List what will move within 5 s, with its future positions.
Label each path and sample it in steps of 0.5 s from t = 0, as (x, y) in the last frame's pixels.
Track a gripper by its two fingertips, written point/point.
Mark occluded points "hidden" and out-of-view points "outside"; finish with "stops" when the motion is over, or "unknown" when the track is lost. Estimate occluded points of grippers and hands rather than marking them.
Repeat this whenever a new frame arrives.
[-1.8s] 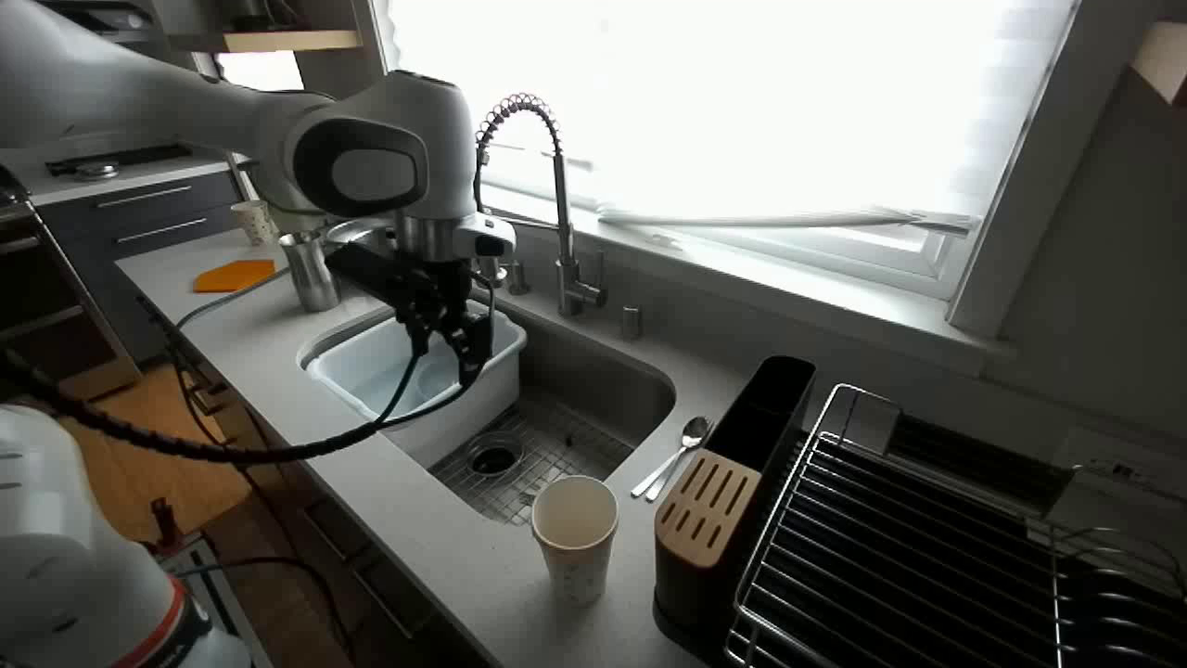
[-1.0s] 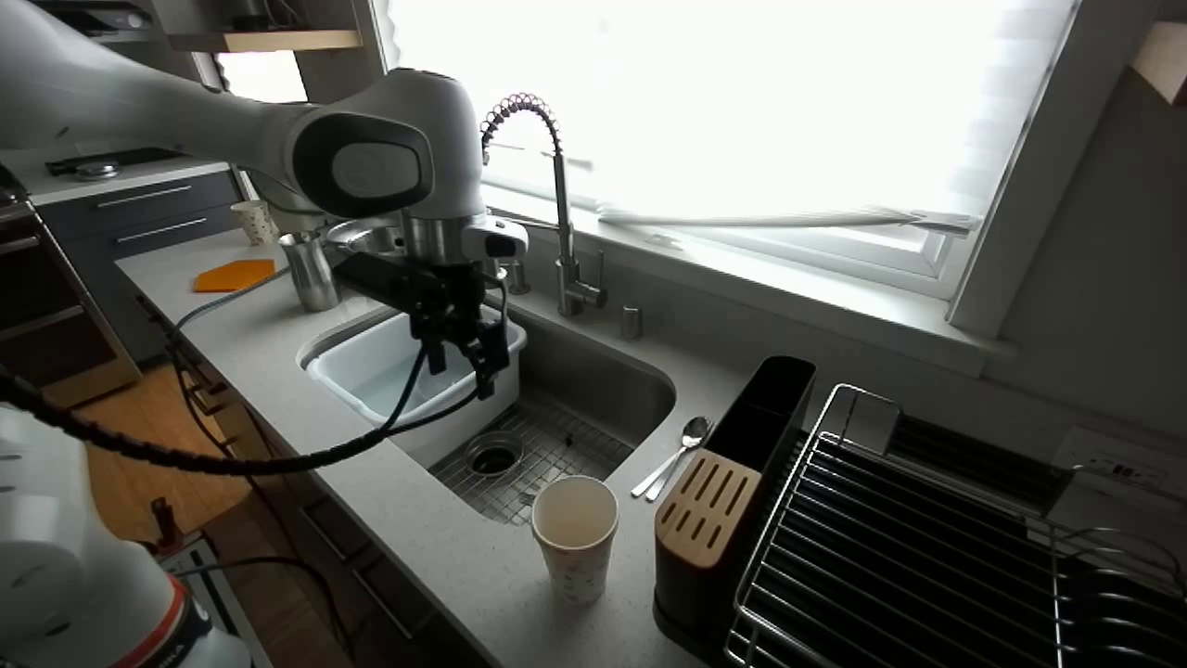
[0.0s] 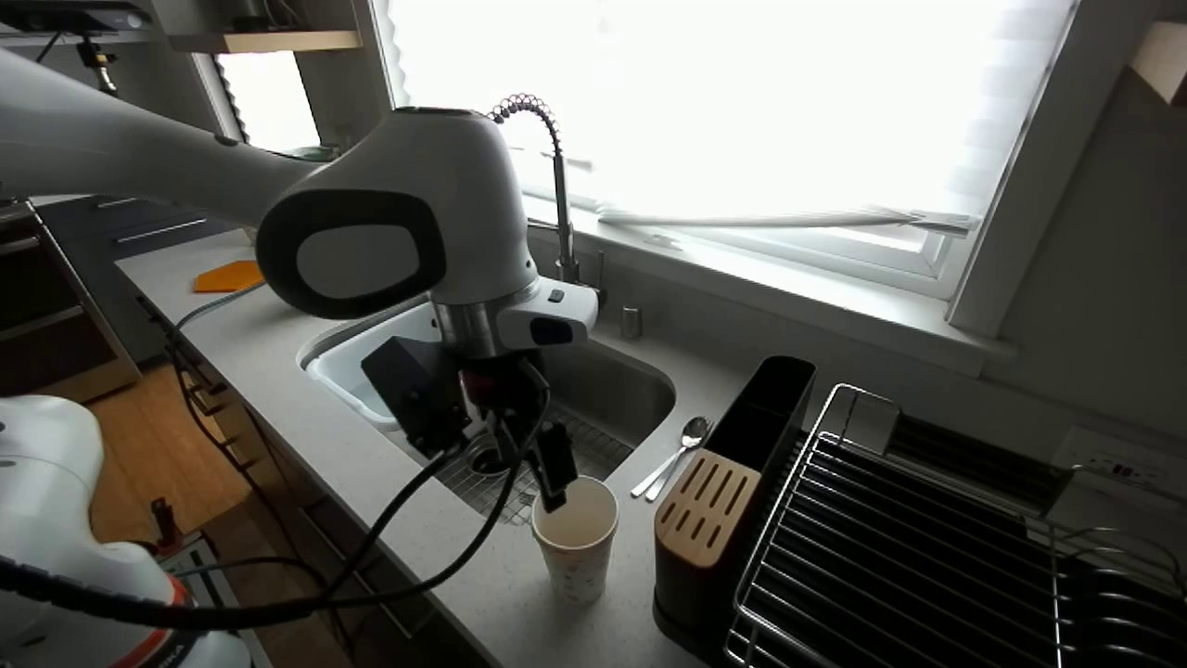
patterned paper cup: (575, 534) (575, 534) (575, 534) (585, 527) (587, 535) (585, 531) (583, 522) (586, 511) (579, 476) (580, 418) (598, 393)
gripper: (555, 506)/(512, 462) (564, 513)/(526, 472) (563, 505)/(546, 489) (563, 491)/(561, 489) (573, 490)/(571, 489) (546, 484)/(545, 482) (563, 475)/(562, 474) (574, 468)/(574, 467) (566, 429)/(565, 427) (562, 358)/(562, 356) (584, 348)/(583, 347)

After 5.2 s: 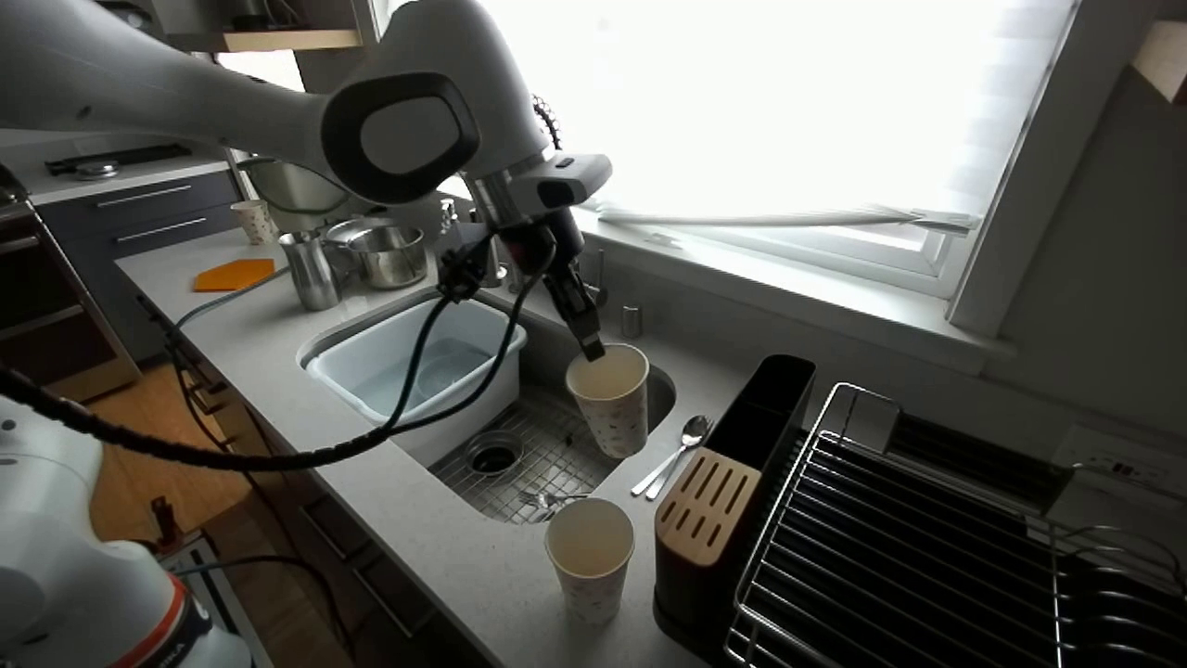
patterned paper cup: (610, 397) (619, 437) (619, 464) stops
patterned paper cup: (590, 560) (590, 560) (590, 560) (590, 560) (590, 560) (590, 560) (590, 559) (593, 552) (595, 545) (594, 467) (592, 379)
gripper: (597, 360)/(596, 359) (608, 400)/(607, 399) (611, 428)/(608, 425) (613, 429)/(598, 404) (580, 460)/(558, 417) (565, 514)/(535, 464) (579, 527)/(552, 487) (577, 525)/(570, 515) (577, 509)/(576, 508) (553, 449)/(552, 447) (565, 346)/(563, 345)

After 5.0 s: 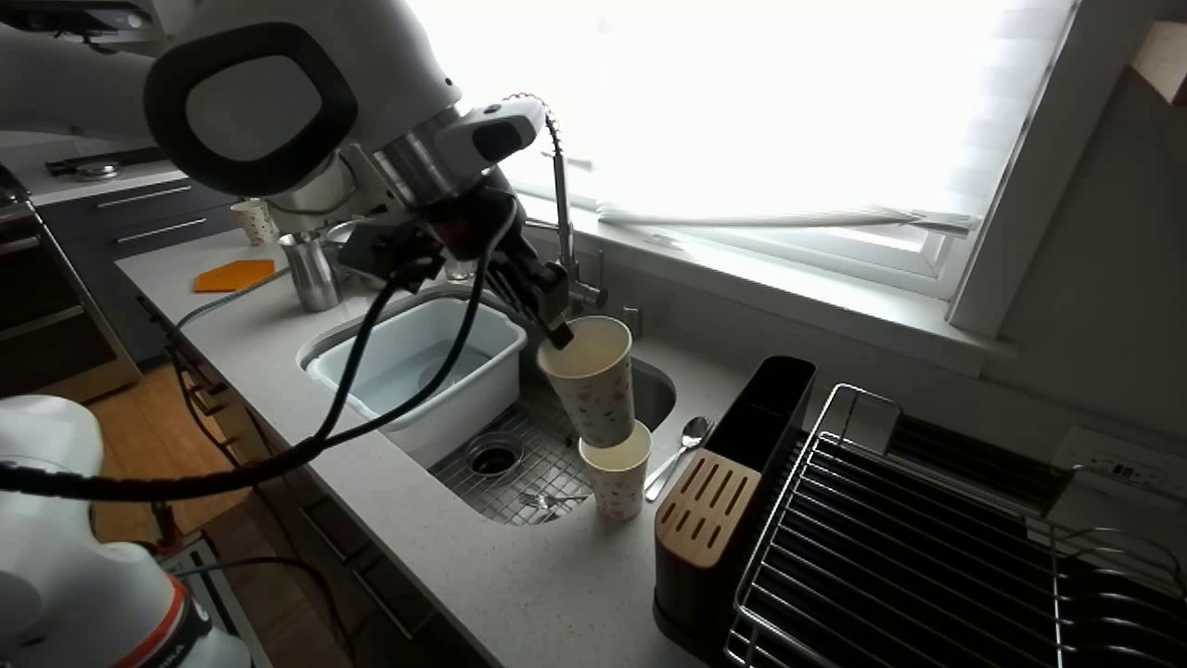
patterned paper cup: (592, 379) (597, 377) (604, 411) (612, 446) (618, 460) stops
gripper: (565, 346)/(563, 345) (572, 346)/(570, 346) (580, 370)/(579, 370) (593, 386)/(575, 379) (604, 360)/(561, 346) (599, 336)/(553, 322) (608, 311)/(564, 295) (631, 277)/(585, 256) (628, 268)/(583, 250) (630, 263)/(585, 248) (631, 259)/(587, 245)

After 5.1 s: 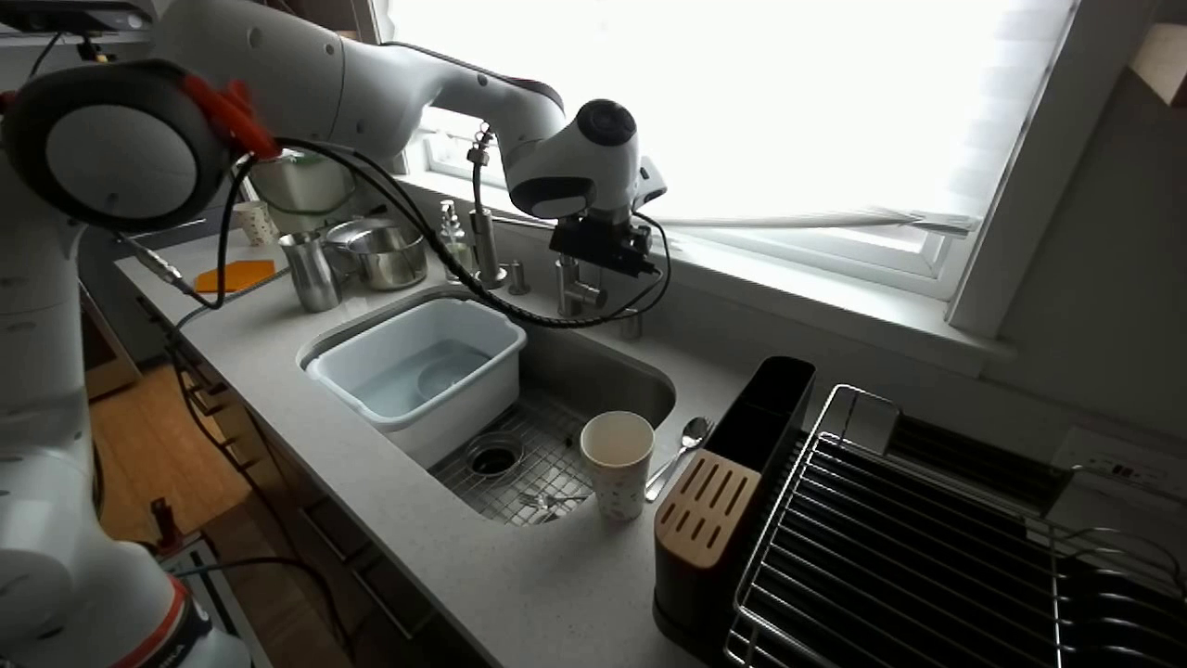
gripper: (630, 257)/(587, 244) (625, 265)/(584, 251) (624, 269)/(589, 257) (625, 271)/(585, 258) (623, 272)/(592, 262) (618, 272)/(593, 264) (617, 273)/(596, 267) (615, 273)/(599, 268) (627, 285)/(589, 269) (632, 298)/(591, 277) (624, 306)/(582, 283)

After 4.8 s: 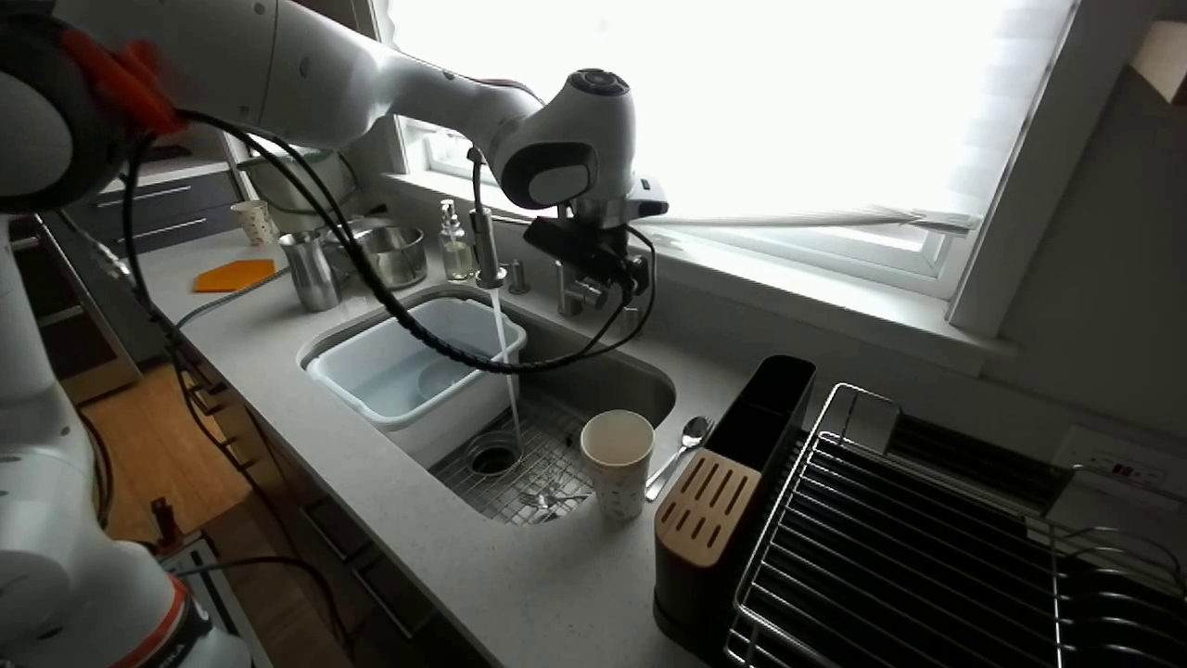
patterned paper cup: (616, 464) (616, 464) (616, 464) (616, 464) (616, 464) (616, 464) (616, 464) (617, 464) (620, 465) (626, 453) (604, 387)
patterned paper cup: (618, 460) (618, 460) (618, 460) (618, 460) (618, 460) (618, 460) (618, 460) (619, 460) (621, 460) (626, 447) (603, 382)
gripper: (626, 304)/(584, 282) (621, 307)/(580, 284) (603, 331)/(560, 301) (607, 374)/(562, 337) (613, 436)/(577, 385) (617, 476)/(590, 418) (628, 504)/(604, 442) (645, 513)/(624, 452) (648, 502)/(636, 465) (642, 466)/(641, 462) (633, 388)/(631, 385)

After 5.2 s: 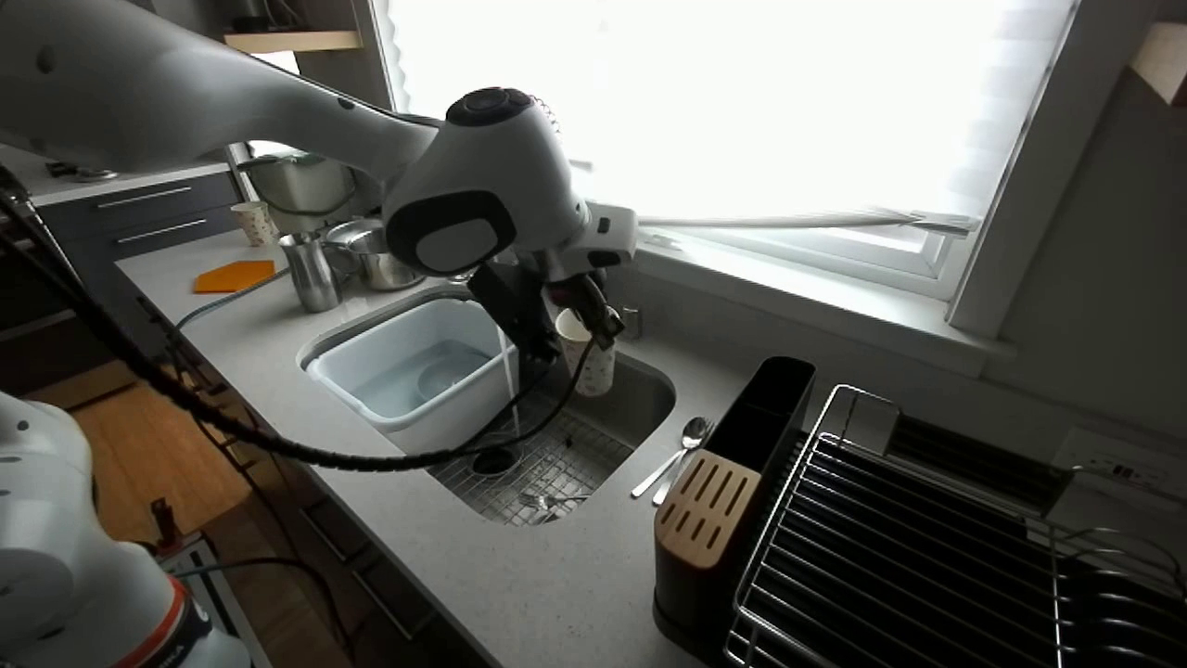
patterned paper cup: (590, 353) (529, 335) (518, 332) (513, 341) (508, 345) (506, 343) (506, 341) (505, 341) (519, 351) (534, 362) (545, 369)
patterned paper cup: (588, 347) (527, 330) (517, 327) (511, 335) (506, 340) (504, 337) (504, 336) (503, 336) (517, 346) (532, 356) (543, 364)
gripper: (608, 349)/(606, 347) (548, 327)/(545, 325) (541, 324)/(539, 323) (533, 335)/(531, 334) (530, 334)/(527, 333) (528, 333)/(526, 332) (529, 328)/(527, 327) (527, 330)/(524, 329) (527, 331)/(525, 330) (541, 342)/(539, 340) (585, 362)/(583, 360)

